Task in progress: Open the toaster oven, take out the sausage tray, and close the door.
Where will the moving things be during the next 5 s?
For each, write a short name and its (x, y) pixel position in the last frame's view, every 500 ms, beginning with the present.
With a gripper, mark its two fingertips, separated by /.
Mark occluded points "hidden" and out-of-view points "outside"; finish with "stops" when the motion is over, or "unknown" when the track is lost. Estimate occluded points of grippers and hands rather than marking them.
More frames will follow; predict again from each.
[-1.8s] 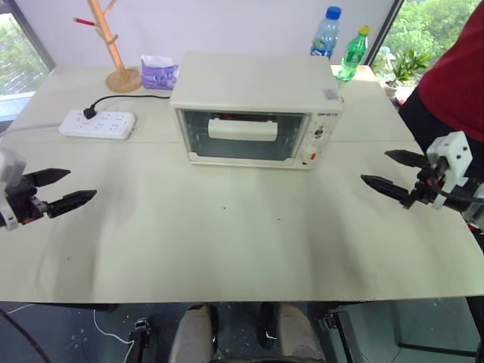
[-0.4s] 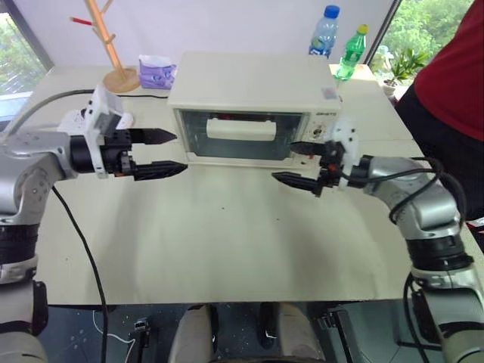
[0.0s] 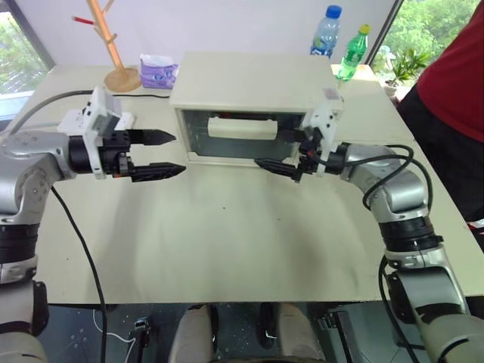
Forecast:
glass oven door with white handle: (242, 136) (235, 144) (234, 154) (235, 155) (239, 170) (240, 185) (240, 192) (240, 192) (239, 192) stops
left gripper: (176, 138)/(186, 168) (175, 119)/(188, 147) (191, 117)/(194, 126) (197, 135)/(199, 140) (202, 155)/(203, 159) (205, 176)/(206, 180) (193, 158)/(200, 175) (183, 143)/(195, 170) (182, 144)/(196, 170) (186, 141)/(200, 167) (188, 138)/(201, 162)
right gripper: (275, 134)/(254, 160) (264, 145)/(244, 173) (262, 160)/(241, 188) (263, 163)/(243, 190) (314, 178)/(299, 210) (340, 171)/(324, 202) (322, 149)/(302, 180) (284, 139)/(267, 160) (258, 132)/(247, 146) (251, 125)/(245, 137) (245, 123)/(243, 131)

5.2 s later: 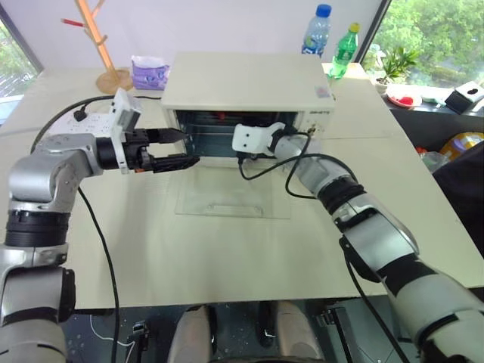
metal baking tray: (236, 110) (237, 121) (236, 123) (236, 123) (236, 123) (234, 122) (234, 119) (236, 127) (237, 135) (246, 145) (255, 157)
red sausage: (218, 111) (215, 119) (213, 120) (213, 119) (213, 119) (212, 119) (213, 117) (214, 125) (214, 132) (222, 143) (229, 157)
red sausage: hidden (236, 118) (235, 118) (234, 117) (234, 117) (232, 116) (233, 115) (234, 123) (236, 130) (244, 140) (252, 151)
left gripper: (188, 135)/(200, 159) (191, 129)/(202, 151) (191, 127)/(201, 149) (188, 126)/(198, 148) (182, 123)/(191, 146) (187, 122)/(198, 144) (189, 121)/(200, 143) (194, 121)/(204, 142) (199, 121)/(208, 141) (197, 123)/(206, 142) (192, 124)/(200, 144)
right gripper: (243, 126)/(242, 130) (243, 134)/(243, 138) (248, 141)/(248, 145) (252, 142)/(251, 152) (249, 128)/(245, 155) (240, 129)/(239, 147) (237, 132)/(237, 136) (237, 141)/(239, 146) (238, 150)/(240, 155) (249, 160)/(251, 165) (261, 173)/(263, 178)

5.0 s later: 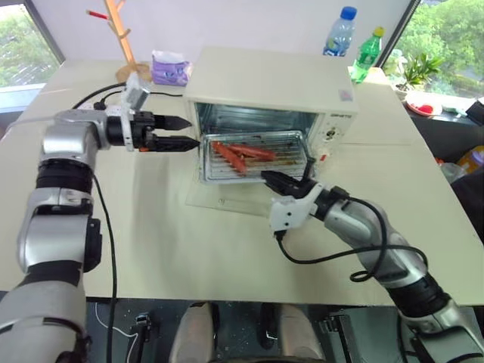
glass oven door with white handle: (244, 188) (241, 188) (237, 188) (236, 188) (235, 188) (235, 188) (235, 188) (237, 188) (239, 188) (239, 188) (242, 169)
metal baking tray: (255, 157) (255, 160) (247, 163) (234, 166) (227, 178) (224, 182) (209, 188) (172, 194) (121, 204) (92, 204) (88, 204)
red sausage: (229, 157) (228, 164) (219, 168) (209, 170) (200, 185) (199, 189) (189, 199) (154, 210) (111, 232) (88, 238) (84, 236)
red sausage: (252, 151) (251, 155) (241, 158) (230, 161) (222, 172) (220, 175) (206, 182) (169, 187) (120, 202) (93, 209) (89, 208)
left gripper: (192, 124)/(200, 144) (186, 175)/(187, 182) (191, 193)/(189, 198) (205, 192)/(200, 202) (213, 196)/(209, 200) (211, 205)/(210, 208) (200, 212)/(199, 215) (170, 219)/(170, 223) (134, 232)/(135, 236) (111, 232)/(113, 236) (107, 230)/(108, 234)
right gripper: (261, 173)/(263, 178) (265, 174)/(266, 178) (258, 176)/(259, 180) (248, 180)/(249, 183) (241, 189)/(242, 192) (244, 188)/(246, 198) (261, 190)/(262, 214) (292, 196)/(289, 222) (311, 195)/(303, 216) (304, 189)/(294, 207) (290, 174)/(279, 191)

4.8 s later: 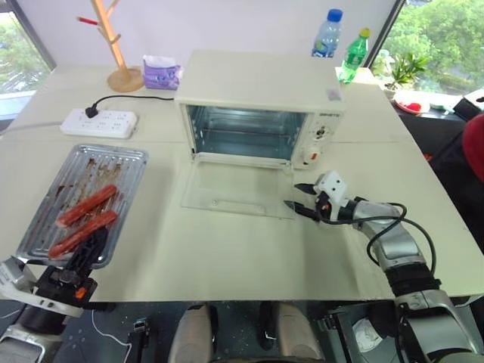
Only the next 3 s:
glass oven door with white handle: (239, 188) (247, 140) (246, 133) stops
metal baking tray: (86, 201) (90, 207) (138, 215) (193, 210) (235, 209) (250, 214) (256, 213)
red sausage: (83, 234) (86, 238) (133, 232) (188, 224) (228, 221) (255, 224) (275, 225)
red sausage: (87, 206) (92, 210) (139, 207) (195, 201) (239, 199) (263, 199) (277, 196)
left gripper: (106, 228)/(107, 232) (109, 232)/(110, 236) (144, 241)/(144, 245) (185, 235)/(184, 238) (216, 229)/(215, 232) (229, 228)/(227, 230) (228, 220)/(226, 222)
right gripper: (293, 185)/(284, 201) (285, 157)/(272, 175) (294, 176)/(284, 204) (311, 191)/(299, 223) (328, 198)/(311, 228) (335, 199)/(314, 227) (335, 197)/(313, 223)

